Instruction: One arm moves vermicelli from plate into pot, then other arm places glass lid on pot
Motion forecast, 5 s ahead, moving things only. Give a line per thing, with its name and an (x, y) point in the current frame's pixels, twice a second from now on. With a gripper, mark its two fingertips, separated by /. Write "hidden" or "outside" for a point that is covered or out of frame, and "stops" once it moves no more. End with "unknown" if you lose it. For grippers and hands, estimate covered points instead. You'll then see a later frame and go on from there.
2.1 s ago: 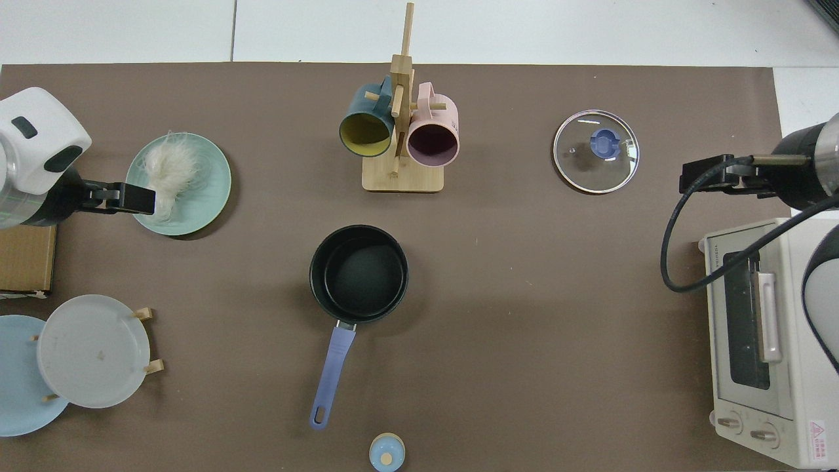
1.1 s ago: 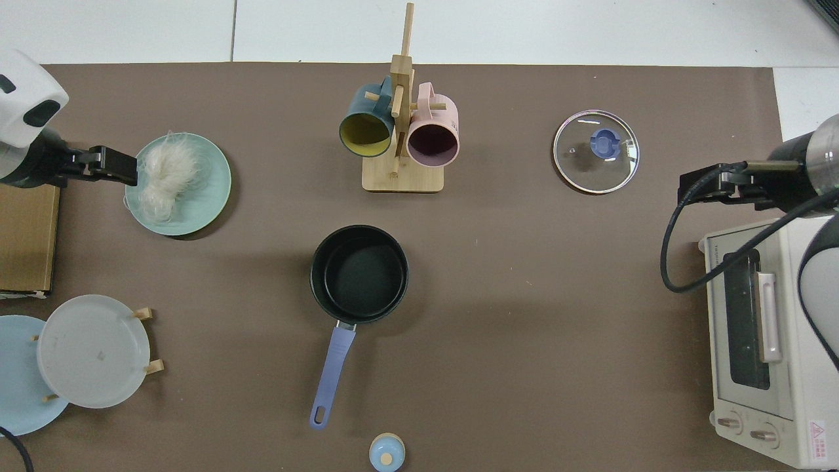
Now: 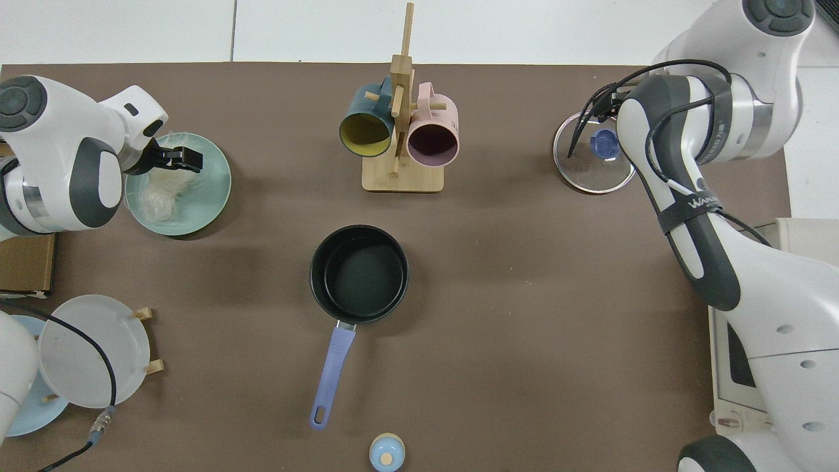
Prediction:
white vermicelli bundle: (168, 176) (168, 176) (170, 177) (188, 182) (262, 209) hidden hidden (362, 275) (362, 275) (362, 275) hidden
glass lid with blue knob: (595, 152) (595, 152) (595, 152) (595, 152) (595, 152) (602, 149) (615, 144) (654, 188) (562, 253) hidden hidden
robot's left gripper: (197, 168)/(151, 168) (203, 176)/(158, 175) (192, 179)/(167, 178) (198, 181)/(177, 180) (279, 205)/(255, 207) (361, 243)/(338, 246) (379, 274)/(357, 277) (378, 263)/(328, 270) (299, 225)/(242, 230) (213, 217)/(152, 216) (115, 212)/(47, 204)
robot's right gripper: (653, 116)/(603, 118) (632, 131)/(586, 134) (630, 140)/(585, 144) (626, 138)/(581, 142) (626, 141)/(581, 146) (618, 142)/(589, 145) (641, 133)/(609, 136) (694, 179)/(654, 182) (593, 247)/(548, 246) (436, 277)/(396, 272) (378, 268)/(342, 263)

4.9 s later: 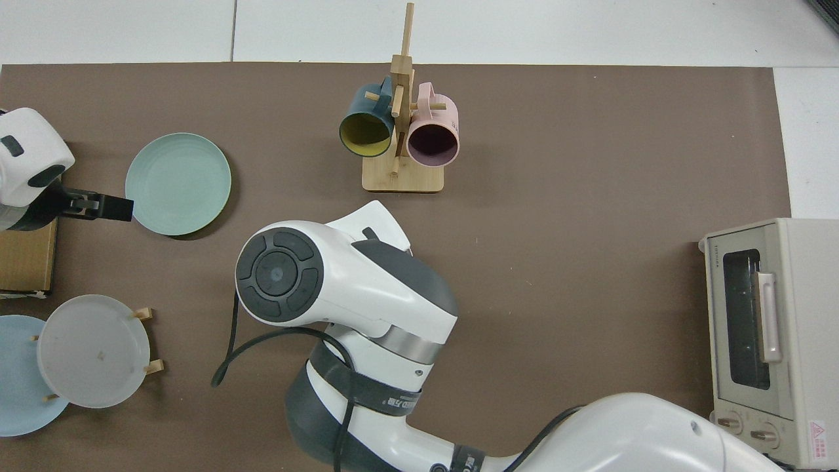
robot's left gripper: (127, 212)/(61, 205) (109, 215)/(39, 208) (118, 215)/(49, 208) (126, 214)/(57, 206) stops

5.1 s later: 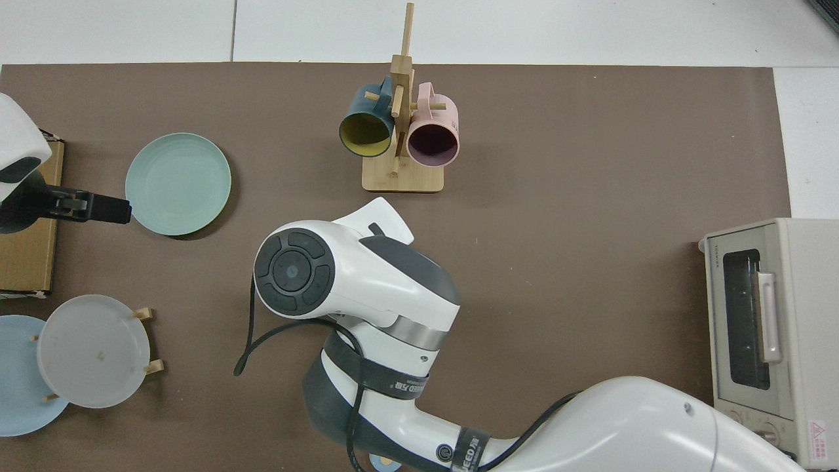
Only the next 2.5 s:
robot's right gripper: (393, 263)/(339, 256) (507, 233)/(440, 223) (704, 219)/(627, 213) (735, 218)/(662, 211) (735, 210)/(663, 204) (728, 214)/(658, 208)

